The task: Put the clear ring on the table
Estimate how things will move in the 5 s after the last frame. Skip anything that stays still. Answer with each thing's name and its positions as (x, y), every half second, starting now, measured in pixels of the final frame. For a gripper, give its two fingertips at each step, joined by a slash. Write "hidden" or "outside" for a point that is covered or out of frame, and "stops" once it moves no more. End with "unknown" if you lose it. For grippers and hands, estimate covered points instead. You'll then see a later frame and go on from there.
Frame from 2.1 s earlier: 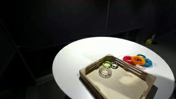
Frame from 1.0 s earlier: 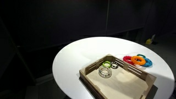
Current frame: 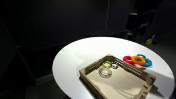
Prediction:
gripper: (142, 36)/(131, 40) (133, 48)/(122, 53) (130, 52)/(120, 57) (130, 51)/(120, 57) (123, 53)/(112, 57) (117, 55)/(106, 59) (113, 59)/(103, 64) (111, 61)/(101, 67) (111, 62)/(102, 67) (111, 63)/(102, 68) (111, 64)/(102, 69)

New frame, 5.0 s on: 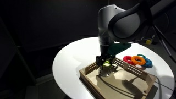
clear ring with beads: (105, 72) (105, 72) (105, 72) (105, 72) (105, 72) (105, 71) (106, 71) (106, 71) (106, 70) (106, 70) (106, 69)
gripper: (111, 64)/(102, 69) (111, 63)/(102, 68) (110, 63)/(100, 69) (108, 64)/(99, 69) (109, 65)/(99, 71) (109, 66)/(99, 72) (108, 66)/(100, 72) (107, 67)/(100, 71) (108, 66)/(99, 71) (107, 68)/(100, 72) (105, 70)/(102, 72)

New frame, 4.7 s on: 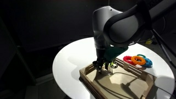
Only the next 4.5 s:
clear ring with beads: (106, 70) (106, 68) (107, 60) (109, 52) (121, 48) (130, 50) (134, 54) (133, 55) stops
gripper: (106, 69)/(101, 73) (104, 69)/(101, 71) (102, 60)/(99, 62) (106, 52)/(103, 53) (118, 48)/(115, 49) (128, 51)/(125, 52) (133, 53)/(130, 53) (138, 51)/(128, 53) (135, 50)/(123, 51) (135, 44)/(123, 45)

